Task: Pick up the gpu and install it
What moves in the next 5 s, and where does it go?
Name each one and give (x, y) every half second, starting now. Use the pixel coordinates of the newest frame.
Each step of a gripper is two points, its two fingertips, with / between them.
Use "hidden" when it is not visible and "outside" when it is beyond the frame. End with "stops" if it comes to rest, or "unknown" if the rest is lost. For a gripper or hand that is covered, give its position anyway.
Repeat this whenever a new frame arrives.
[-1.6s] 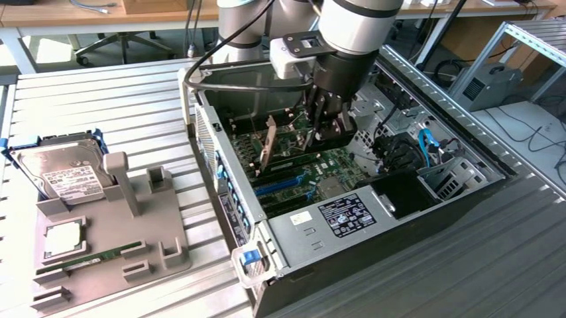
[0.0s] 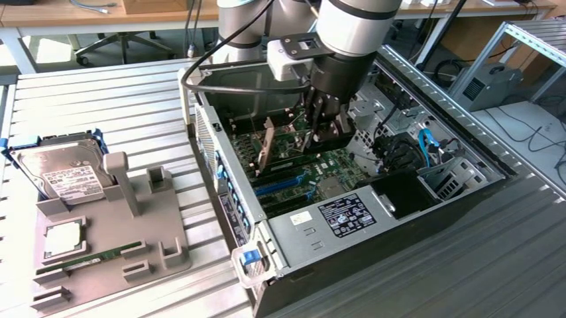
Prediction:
green graphics card with metal bracket: (308, 146) (307, 147) (306, 147) (305, 148) (304, 151) (303, 153) (302, 154) (302, 156) (301, 158) stops
gripper: (309, 136)/(313, 144) (309, 136)/(313, 145) (308, 137)/(312, 145) (308, 138)/(312, 146) (306, 141)/(310, 149) (305, 143)/(309, 151) (305, 143)/(309, 152) (304, 146)/(308, 154) (303, 150)/(307, 158) stops

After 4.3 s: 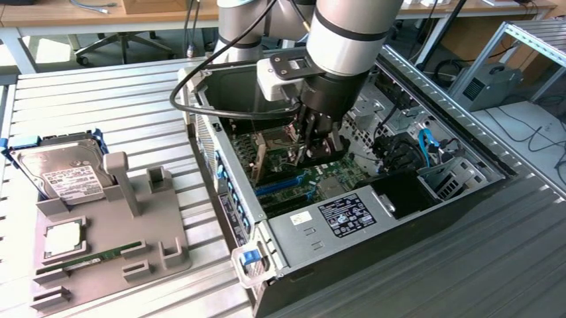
green graphics card with metal bracket: (301, 160) (300, 161) (300, 164) (300, 169) (300, 170) (300, 170) (300, 171) (299, 170) (298, 169) stops

